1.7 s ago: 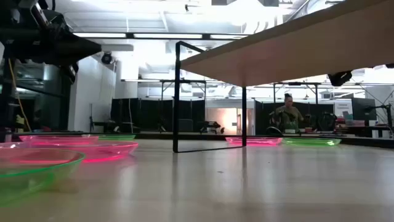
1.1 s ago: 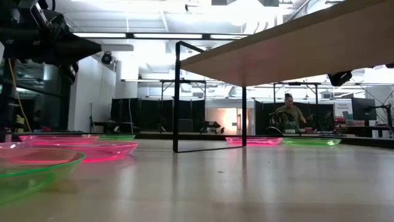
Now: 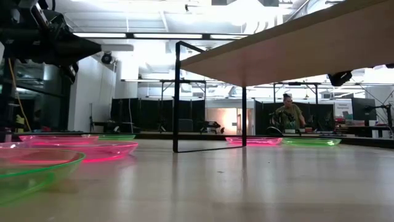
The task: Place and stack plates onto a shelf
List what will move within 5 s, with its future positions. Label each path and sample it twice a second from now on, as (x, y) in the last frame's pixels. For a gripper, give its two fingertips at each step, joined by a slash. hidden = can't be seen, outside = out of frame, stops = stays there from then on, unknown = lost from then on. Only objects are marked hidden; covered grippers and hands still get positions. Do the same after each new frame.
green translucent plate: (311, 142) (311, 142) (311, 142) (311, 142) (311, 142) (311, 142) (311, 142) (310, 141) (308, 139) (299, 111) (294, 80)
robot's right gripper: (325, 60)/(325, 60) (325, 60)/(325, 60) (325, 60)/(325, 60) (310, 57)/(310, 57) (302, 39)/(302, 39) (329, 119)/(339, 121) (333, 143)/(344, 147) (332, 151)/(342, 155) (331, 149)/(331, 149) (326, 120)/(326, 120) (302, 46)/(302, 46)

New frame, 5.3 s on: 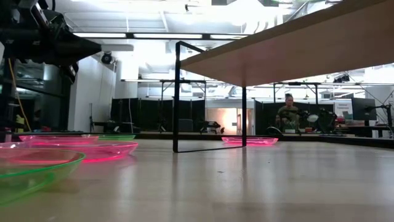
robot's right gripper: (312, 10)/(312, 10) outside outside outside outside outside outside outside outside (338, 54)/(338, 54) (346, 59)/(346, 59)

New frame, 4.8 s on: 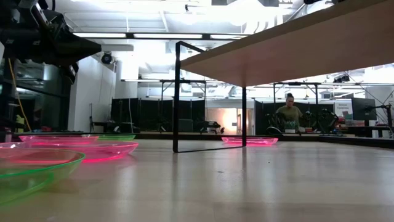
robot's left gripper: (101, 48)/(101, 48) (101, 48)/(101, 48) (101, 48)/(101, 48) (101, 48)/(101, 48) (101, 48)/(101, 48) (102, 42)/(102, 42) (104, 39)/(104, 39) (125, 65)/(128, 60) (129, 111)/(137, 107) (126, 126)/(135, 127) (122, 138)/(131, 141)
robot's right gripper: (336, 62)/(336, 62) (360, 56)/(360, 56) (327, 37)/(327, 37) (276, 24)/(276, 24) (240, 35)/(240, 35) (252, 39)/(252, 39) (258, 29)/(258, 29) (258, 35)/(258, 35) (259, 41)/(259, 41) (259, 44)/(259, 44) (259, 45)/(259, 45)

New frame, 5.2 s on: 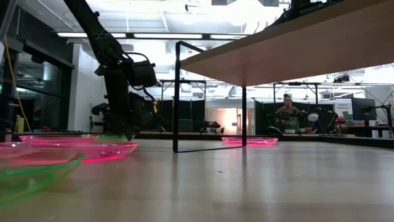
green translucent plate: (110, 138) (112, 129) (142, 90) (197, 27) (251, 2) hidden hidden hidden hidden hidden hidden
robot's left gripper: (121, 138)/(129, 141) (125, 136)/(125, 136) (148, 80)/(148, 80) outside outside outside outside outside outside outside outside
robot's right gripper: (259, 45)/(259, 45) (259, 45)/(259, 45) (258, 35)/(258, 35) (269, 8)/(269, 8) (279, 8)/(279, 8) (276, 24)/(276, 24) (276, 29)/(276, 29) (276, 30)/(276, 30) (276, 31)/(276, 31) (276, 31)/(276, 31) (276, 38)/(276, 38)

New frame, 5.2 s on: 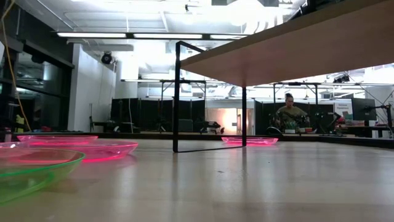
pink translucent plate: (250, 141) (250, 141) (250, 141) (250, 141) (251, 138) (253, 128) (255, 119) (257, 92) (260, 34) (279, 9) (259, 41)
robot's left gripper: outside outside (153, 40)/(155, 34) (154, 40)/(156, 32) (153, 40)/(156, 33) (153, 41)/(156, 34) (153, 41)/(156, 33) (153, 41)/(156, 33) (153, 40)/(156, 33) (155, 33)/(158, 25) (155, 33)/(158, 25)
robot's right gripper: (276, 42)/(276, 42) (273, 45)/(273, 45) (261, 89)/(261, 89) (272, 136)/(280, 140) (264, 150)/(275, 155) (275, 157)/(275, 157) (275, 131)/(275, 131) (274, 94)/(274, 94) (275, 44)/(275, 44) (277, 35)/(277, 35) (283, 74)/(283, 74)

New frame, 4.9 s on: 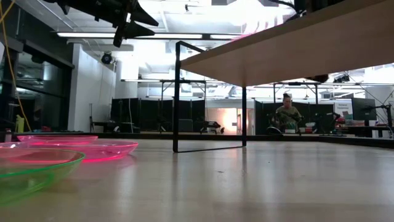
robot's left gripper: (155, 33)/(158, 25) (155, 33)/(158, 25) (155, 33)/(158, 25) (155, 33)/(158, 25) (158, 28)/(160, 19) (159, 26)/(161, 17) (164, 32)/(166, 24) (143, 79)/(146, 75) (100, 124)/(98, 121) (107, 134)/(101, 135) (102, 135)/(93, 135)
robot's right gripper: (282, 73)/(282, 73) (276, 71)/(276, 71) (273, 72)/(273, 72) (271, 66)/(274, 75) (259, 50)/(263, 58) (257, 51)/(261, 58) (259, 54)/(262, 61) (260, 55)/(264, 62) (262, 57)/(265, 64) stops

